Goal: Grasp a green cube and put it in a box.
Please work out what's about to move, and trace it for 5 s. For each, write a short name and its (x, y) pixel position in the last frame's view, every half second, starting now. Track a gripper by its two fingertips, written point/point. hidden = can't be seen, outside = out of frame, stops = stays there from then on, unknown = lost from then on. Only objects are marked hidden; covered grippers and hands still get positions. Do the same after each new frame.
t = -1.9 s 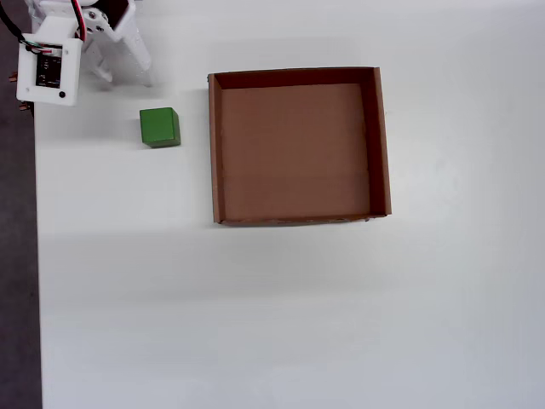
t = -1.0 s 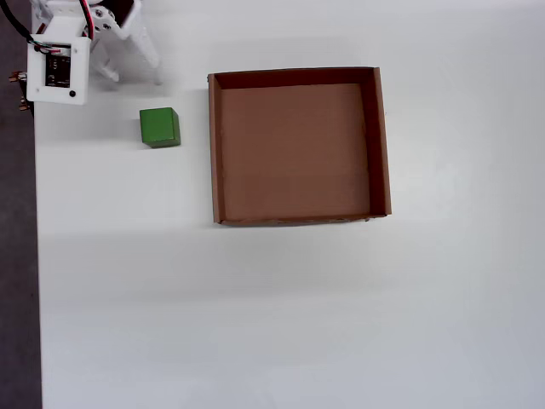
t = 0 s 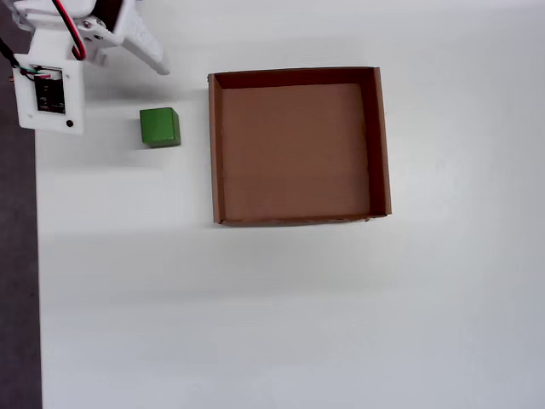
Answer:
white robot gripper: (104, 64)/(166, 72) (106, 101)/(169, 99) (117, 123)/(175, 117) (129, 128)/(184, 122) (136, 128)/(187, 122) (141, 127)/(189, 120) (139, 133)/(187, 130) (140, 133)/(185, 131) (140, 133)/(181, 132) (135, 129)/(178, 128) (133, 130)/(180, 131)

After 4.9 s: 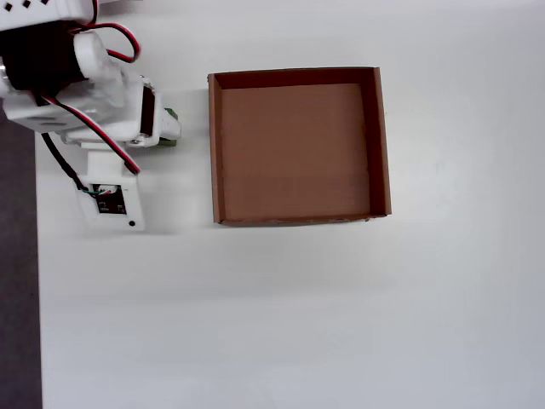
green cube: (158, 127) (158, 127) (153, 127) (191, 136) (229, 145) (263, 150) (279, 151) stops
white robot gripper: (132, 131)/(180, 132) (136, 127)/(182, 127) (135, 125)/(175, 126) (173, 136)/(214, 131) (211, 148)/(253, 137) (245, 155)/(285, 141) (262, 157)/(299, 144) (263, 157)/(300, 144) (259, 156)/(304, 142) (244, 158)/(302, 147) (181, 164)/(245, 163)

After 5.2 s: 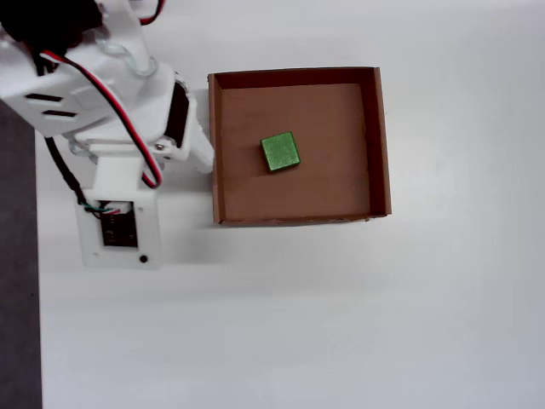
white robot gripper: (145, 165)/(209, 169) (119, 111)/(160, 117) (121, 82)/(151, 86) (119, 77)/(147, 80) (117, 78)/(144, 80) (116, 79)/(145, 80) (117, 80)/(150, 80) stops

